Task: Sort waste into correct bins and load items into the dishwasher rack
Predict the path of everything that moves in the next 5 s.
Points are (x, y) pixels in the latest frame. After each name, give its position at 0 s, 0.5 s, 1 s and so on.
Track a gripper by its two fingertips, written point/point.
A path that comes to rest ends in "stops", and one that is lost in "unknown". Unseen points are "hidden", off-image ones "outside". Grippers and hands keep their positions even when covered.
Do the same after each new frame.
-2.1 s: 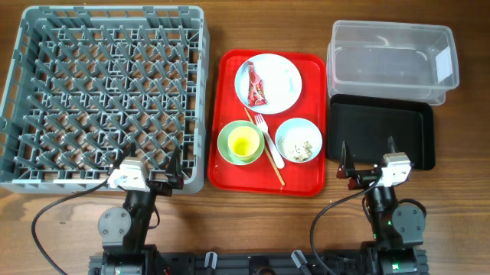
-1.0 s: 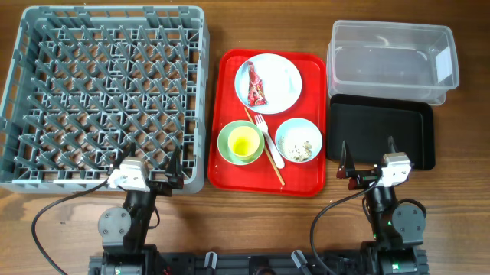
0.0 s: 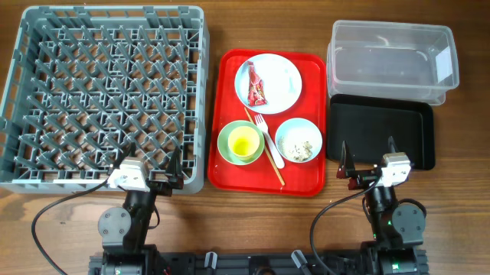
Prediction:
crumpled white napkin: (279, 79) (279, 79) (279, 79) (279, 79) (279, 79) (289, 66) (312, 36) (336, 29) (354, 70) stops
robot's left gripper: (135, 144)/(175, 148) (138, 146)/(176, 149) (133, 143)/(172, 138) (131, 141)/(171, 135) stops
robot's right gripper: (346, 142)/(388, 138) (345, 140)/(387, 135) (329, 107)/(368, 101) (322, 87)/(360, 83) (282, 39)/(319, 26) (272, 70)/(297, 65) (284, 84)/(284, 84) (367, 36)/(375, 38) (295, 47)/(322, 49) (245, 82)/(268, 80) (254, 92)/(262, 92)

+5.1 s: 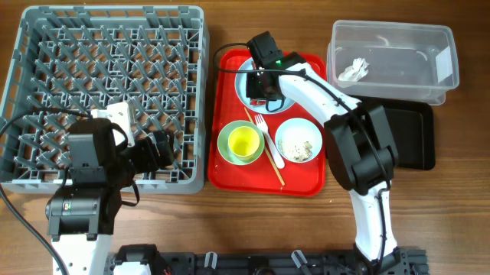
red wrapper: (256, 86) (313, 59) (347, 64) stops
light blue bowl: (299, 141) (299, 141) (299, 141) (299, 141) (299, 141) (299, 140) (299, 137) (312, 131) (328, 124) (345, 117) (363, 105)
rice and food scraps: (298, 147) (298, 147) (298, 147) (298, 147) (298, 147) (298, 146) (299, 143) hidden hidden hidden (366, 131)
robot's right gripper: (256, 92)/(262, 92) (358, 43)/(364, 46) (341, 57)/(373, 68) (294, 120)/(321, 118) (271, 125)/(292, 124) (269, 128)/(286, 132) (276, 132)/(280, 133) (279, 129)/(280, 129) (322, 101)/(323, 101) (342, 106)/(342, 106) (376, 91)/(376, 91)

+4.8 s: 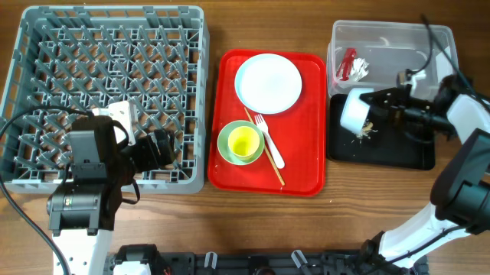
light blue bowl: (356, 110) (374, 98) (371, 104) (362, 112) (303, 58) (263, 86) (265, 88) stops
yellow cup: (243, 142) (243, 142) (243, 142) (243, 142) (243, 142) (243, 142) (243, 142) (243, 142) (241, 130) (238, 111) (234, 92)
robot's left gripper: (132, 140)/(171, 134) (132, 140)/(171, 134) (131, 140)/(171, 134) (131, 140)/(171, 134) (131, 140)/(171, 133) (132, 140)/(171, 133) (132, 140)/(171, 133) (132, 140)/(171, 133) (131, 140)/(171, 133) (138, 135)/(177, 130) (192, 98)/(214, 111)
robot's right gripper: (362, 97)/(362, 97) (388, 83)/(387, 84) (379, 93)/(379, 93) (368, 100)/(367, 100) (293, 67)/(293, 67) (250, 96)/(250, 95) (251, 93)/(266, 87) (252, 138)/(268, 133) (258, 145)/(262, 144) (258, 115)/(258, 115) (246, 94)/(246, 94)

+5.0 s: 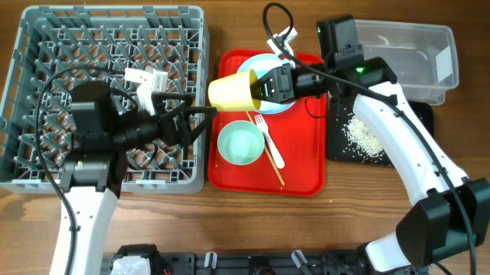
yellow cup: (234, 92) (234, 96) (232, 98) (234, 99) (236, 99) (210, 92) (173, 117) (152, 133) (139, 141) (135, 141) (135, 141)
robot's left gripper: (192, 98)/(214, 111) (215, 88)/(227, 114) (224, 92)/(233, 114) (225, 94)/(232, 110) (225, 94)/(232, 111) (196, 93)/(205, 99) (151, 130)/(169, 126) (138, 142)/(157, 137) (121, 152)/(141, 145) (114, 148)/(133, 139) (113, 148)/(148, 133)
robot's right gripper: (246, 94)/(246, 94) (244, 98)/(244, 98) (242, 101)/(242, 101) (242, 101)/(242, 102) (241, 101)/(242, 102) (257, 90)/(265, 95) (297, 126)/(313, 128) (308, 130)/(326, 130) (330, 127)/(351, 128) (337, 125)/(360, 126) (336, 125)/(359, 126)

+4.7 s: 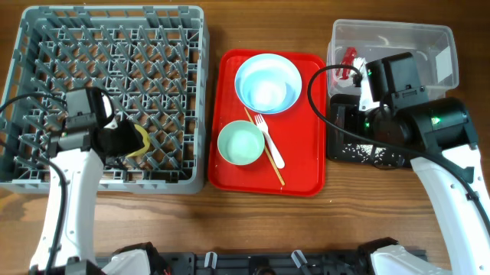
green bowl: (240, 143) (240, 143) (240, 143) (240, 143) (234, 139) (214, 110) (178, 72) (153, 79) (132, 86) (127, 88) (127, 88)
robot's left gripper: (120, 147)/(138, 139) (108, 141)/(144, 125) (188, 96)/(224, 96) (242, 138)/(270, 146) (253, 145)/(254, 145) (253, 117)/(253, 117) (174, 56)/(174, 56) (148, 59)/(148, 59) (117, 81)/(114, 63) (90, 77)/(99, 57) (176, 54)/(210, 47)
robot's right gripper: (337, 125)/(360, 126) (332, 124)/(363, 126) (348, 97)/(389, 109) (368, 99)/(406, 118) (367, 100)/(405, 119) (367, 100)/(405, 120) (367, 100)/(405, 120) (367, 101)/(405, 120) (366, 102)/(404, 121) (366, 102)/(404, 121) (376, 106)/(414, 128)

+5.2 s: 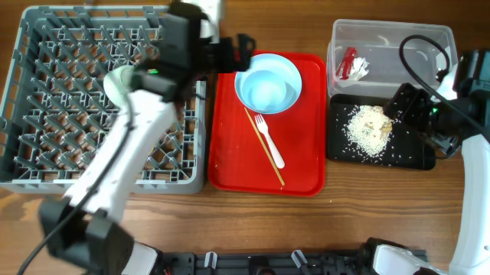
light blue bowl: (266, 89) (257, 90) (252, 90) (210, 54) (174, 38) (170, 39) (168, 41) (158, 48) (152, 53) stops
light blue plate: (268, 83) (261, 86) (256, 87) stops
robot's left gripper: (217, 42)/(255, 44) (265, 93)/(295, 102) (266, 95)/(266, 95) (245, 44)/(245, 44) (179, 28)/(179, 28) (175, 26)/(175, 26) (169, 27)/(169, 27) (142, 43)/(142, 22) (116, 30)/(119, 9) (200, 83)/(234, 74) (235, 143)/(270, 133)

